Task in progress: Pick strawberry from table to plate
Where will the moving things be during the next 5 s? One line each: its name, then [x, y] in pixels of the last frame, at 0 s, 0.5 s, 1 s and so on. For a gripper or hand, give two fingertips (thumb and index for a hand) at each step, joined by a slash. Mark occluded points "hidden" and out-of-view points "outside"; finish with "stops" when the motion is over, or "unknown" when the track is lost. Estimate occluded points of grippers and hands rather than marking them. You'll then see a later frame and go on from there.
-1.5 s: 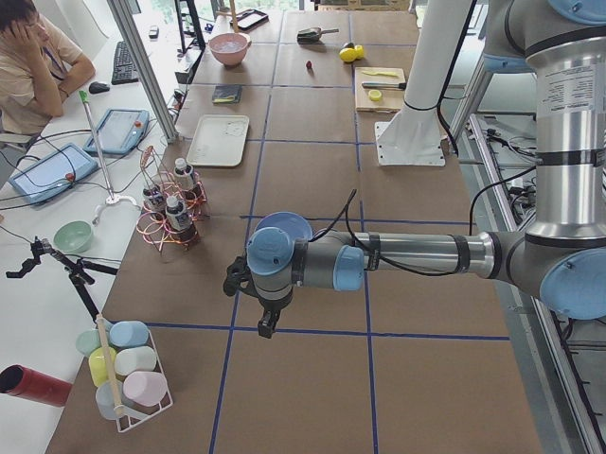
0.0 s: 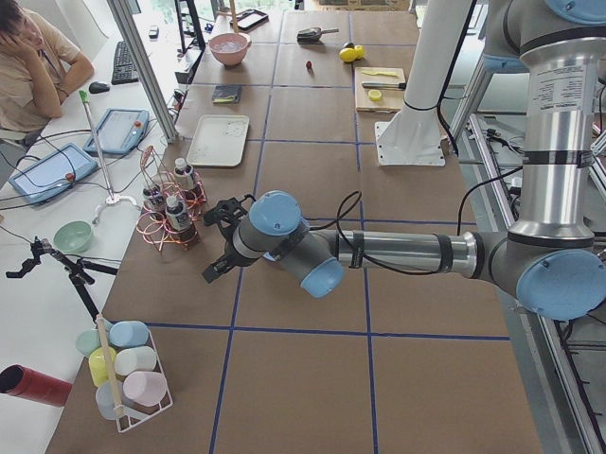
blue plate: [283, 236] [283, 236] [283, 236] [284, 225] [286, 204] [289, 183] [297, 164] [304, 145] [306, 139] stops
robot's left gripper: [213, 278]/[241, 259] [237, 262]/[258, 241] [262, 266]/[269, 245] [275, 261]/[278, 248] [277, 247]/[277, 246] [273, 199]/[273, 198] [278, 156]/[278, 155] [297, 153]/[298, 152] [299, 155]/[300, 154] [295, 157]/[298, 146] [259, 176]/[270, 158]

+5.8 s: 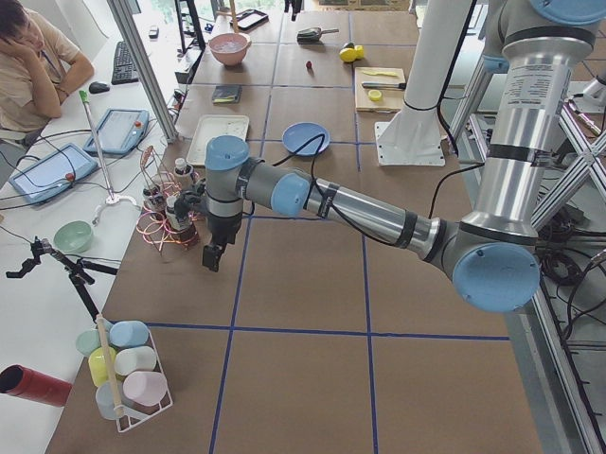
red strawberry: [309, 65] [309, 65] [309, 65] [309, 65] [309, 65] [309, 65] [298, 80] [297, 102] [299, 116] [302, 127] [305, 138]
human hand on the left: [5, 46]/[1, 39] [5, 46]/[1, 38] [6, 46]/[2, 37] [7, 46]/[3, 37] [12, 45]/[7, 35] [19, 44]/[14, 33] [14, 39]/[10, 28] [13, 35]/[7, 26] stops
human hand on the right: outside outside outside outside outside [50, 38]/[44, 31] [47, 32]/[40, 26] outside outside outside [59, 113]/[64, 120]
robot's left gripper: [214, 272]/[230, 247] [246, 325]/[260, 293] [251, 325]/[264, 293] [250, 322]/[263, 290] stops
robot's right gripper: [293, 24]/[286, 16] [297, 33]/[292, 26] [304, 53]/[300, 45] [306, 66]/[301, 57] [308, 71]/[303, 63] [307, 71]/[305, 68] [299, 80]/[297, 77] [294, 110]/[293, 106] [300, 139]/[300, 135] [305, 147]/[305, 142] [305, 146]/[305, 141]

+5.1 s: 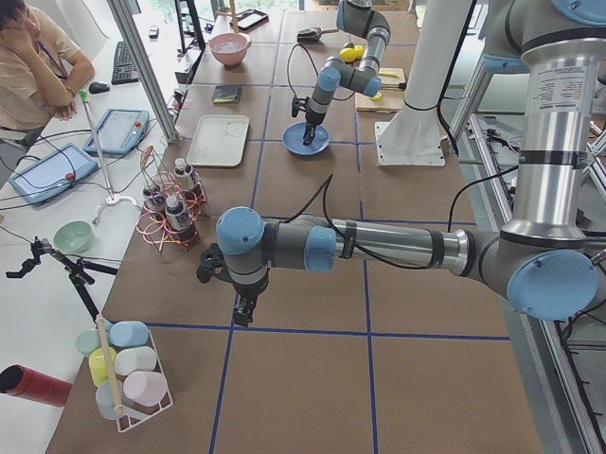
robot's left gripper: [248, 319]/[262, 287] [249, 319]/[262, 287] [249, 319]/[262, 287] [249, 319]/[262, 287] [248, 318]/[262, 286] [253, 325]/[265, 293] [257, 329]/[269, 295] [259, 328]/[271, 295] [258, 327]/[271, 294] [263, 325]/[276, 292] [264, 325]/[276, 292]
robot's right gripper: [305, 146]/[305, 141] [303, 145]/[303, 140] [303, 145]/[303, 140] [301, 142]/[301, 130] [277, 104]/[274, 91] [266, 46]/[261, 36] [289, 22]/[284, 12] [304, 17]/[301, 8] [305, 15]/[304, 8] stops

